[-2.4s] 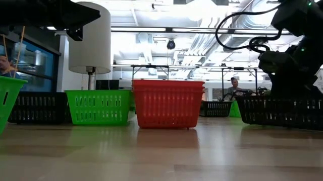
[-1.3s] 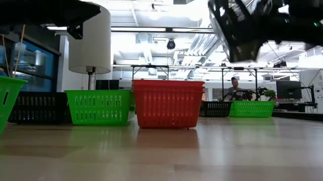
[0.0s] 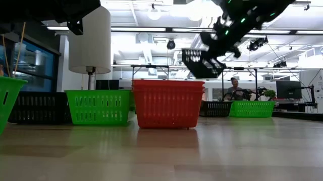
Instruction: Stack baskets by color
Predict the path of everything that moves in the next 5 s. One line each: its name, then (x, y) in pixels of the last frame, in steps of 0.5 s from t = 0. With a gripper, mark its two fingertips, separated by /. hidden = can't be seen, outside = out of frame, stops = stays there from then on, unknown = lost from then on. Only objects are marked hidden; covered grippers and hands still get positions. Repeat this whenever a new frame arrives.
black plastic basket: (203, 64) (207, 75) (210, 86) (213, 98) (214, 101) (214, 105) stops
robot's left gripper: (100, 2)/(100, 2) (100, 2)/(100, 2) (100, 2)/(100, 2) (100, 2)/(100, 2) (100, 3)/(100, 3) (100, 5)/(100, 5) (100, 5)/(100, 5) (100, 7)/(100, 7) (100, 7)/(100, 7) (100, 8)/(100, 8) (101, 16)/(96, 8)
robot's right gripper: (206, 59)/(206, 59) (211, 89)/(211, 89) (215, 94)/(215, 94) (216, 94)/(216, 94) (216, 95)/(218, 95) (215, 83)/(223, 84) (216, 45)/(216, 54) (222, 35)/(218, 44) (221, 38)/(220, 40) stops

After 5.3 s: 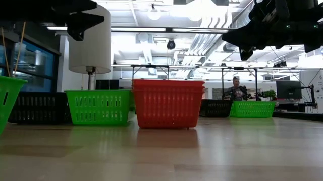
black plastic basket: (40, 108) (39, 106) (38, 104) (38, 105) (38, 107) (59, 61) (102, 15) (119, 14) (122, 16) (154, 30) (198, 48)
green plastic basket: (100, 107) (99, 107) (98, 106) (99, 107) (100, 107) (106, 108) stops
robot's left gripper: (104, 18)/(97, 6) (57, 62)/(57, 51) (22, 90)/(26, 88) (29, 99)/(35, 96) (32, 105)/(35, 105) (51, 64)/(51, 64) (109, 4)/(109, 4) (121, 14)/(121, 14) (120, 17)/(120, 17) (141, 28)/(141, 28) (185, 55)/(185, 55)
robot's right gripper: (221, 38)/(221, 38) (221, 40)/(221, 40) (221, 42)/(221, 42) (221, 43)/(221, 43) (221, 43)/(221, 43) (221, 43)/(221, 43) (221, 43)/(221, 43) (221, 37)/(221, 37) (221, 36)/(221, 36) (224, 9)/(224, 9) outside

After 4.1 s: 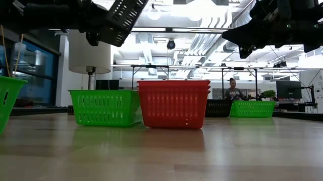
black plastic basket: (123, 16) (161, 33) (207, 52) hidden hidden hidden (210, 95) (213, 99) (215, 102) (216, 105) (217, 106)
robot's left gripper: (121, 18)/(121, 18) (151, 34)/(151, 34) (193, 56)/(193, 56) (201, 78)/(201, 78) (195, 91)/(195, 91) (194, 90)/(194, 90) (194, 89)/(194, 89) (196, 89)/(201, 86) (198, 88)/(207, 82) (179, 79)/(189, 77) (169, 38)/(177, 36)
robot's right gripper: (221, 36)/(221, 36) (227, 1)/(226, 1) outside outside outside stops

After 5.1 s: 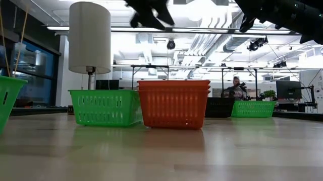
green plastic basket: (253, 109) (253, 109) (253, 109) (253, 109) (253, 109) (253, 109) (253, 109) (253, 109) (253, 109) (258, 102) (246, 82)
robot's left gripper: (165, 29)/(173, 26) outside outside outside (107, 28)/(107, 28) (107, 27)/(107, 27) (108, 28)/(108, 27) (108, 29)/(108, 29) stops
robot's right gripper: outside outside (224, 13)/(224, 13) (224, 32)/(224, 32) (224, 32)/(224, 32) (224, 32)/(224, 32) (217, 49)/(217, 49) (244, 90)/(247, 88) (249, 108)/(250, 104) (254, 108)/(254, 108) (231, 54)/(231, 54)

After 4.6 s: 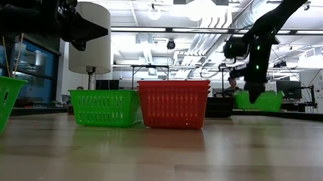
green plastic basket: (259, 101) (243, 77) (228, 53) (212, 29) (175, 46) (137, 63) (116, 75) (118, 78) (114, 86) (111, 104) (111, 104)
robot's left gripper: (108, 32)/(108, 32) (108, 30)/(108, 30) (112, 10)/(112, 10) (112, 10)/(112, 10) (112, 10)/(112, 10) (111, 8)/(111, 8) (110, 10)/(110, 10) stops
robot's right gripper: (252, 103)/(252, 103) (225, 37)/(225, 37) (218, 17)/(218, 17) (210, 14)/(210, 14) (150, 4)/(150, 4) (132, 60)/(132, 60) (145, 81)/(145, 81) (147, 82)/(147, 82) (145, 80)/(137, 78) (163, 71)/(150, 67) (190, 36)/(181, 39)

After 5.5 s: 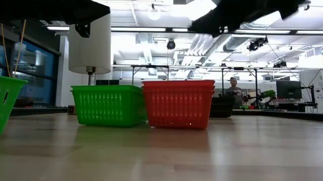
green plastic basket: (7, 103) (7, 103) (7, 103) (7, 103) (7, 103) (7, 103) (7, 103) (7, 103) (7, 103) (8, 103) (5, 69)
robot's left gripper: (110, 10)/(110, 10) (110, 9)/(110, 9) (110, 10)/(110, 10) (110, 10)/(110, 10) (110, 10)/(110, 10) (110, 10)/(110, 10) (110, 12)/outside (55, 33)/(23, 9) outside outside outside
robot's right gripper: (191, 28)/(188, 33) (193, 7)/(191, 14) (191, 19)/(191, 19) (191, 18)/(191, 18) (191, 18)/(191, 18) (191, 18)/(191, 18) (191, 16)/(191, 16) (191, 16)/(191, 16) (191, 16)/(191, 16) (191, 17)/(191, 17) (190, 20)/(190, 20)

